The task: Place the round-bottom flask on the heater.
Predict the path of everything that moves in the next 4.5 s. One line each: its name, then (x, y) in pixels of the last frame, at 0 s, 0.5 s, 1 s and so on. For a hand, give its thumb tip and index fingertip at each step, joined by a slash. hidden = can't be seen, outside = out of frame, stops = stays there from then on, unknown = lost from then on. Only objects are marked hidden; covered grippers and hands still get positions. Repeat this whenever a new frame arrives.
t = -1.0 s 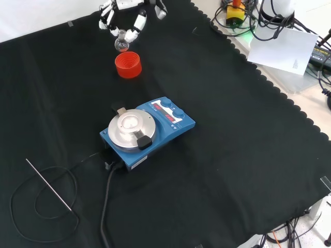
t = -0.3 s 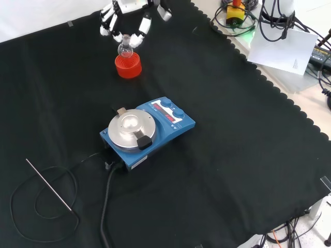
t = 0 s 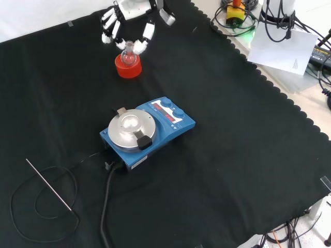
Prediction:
clear glass round-bottom flask: (129, 54) (125, 68) (120, 85) (125, 94) (127, 103) (127, 109) (127, 114) (128, 116) stops
white five-fingered robot hand: (135, 50)/(124, 47) (132, 63)/(119, 60) (127, 79)/(114, 78) (132, 88)/(119, 88) (134, 96)/(122, 97) (134, 103)/(121, 104) (133, 107)/(121, 108) (133, 108)/(121, 110) (132, 110)/(121, 112) (132, 109)/(113, 113)

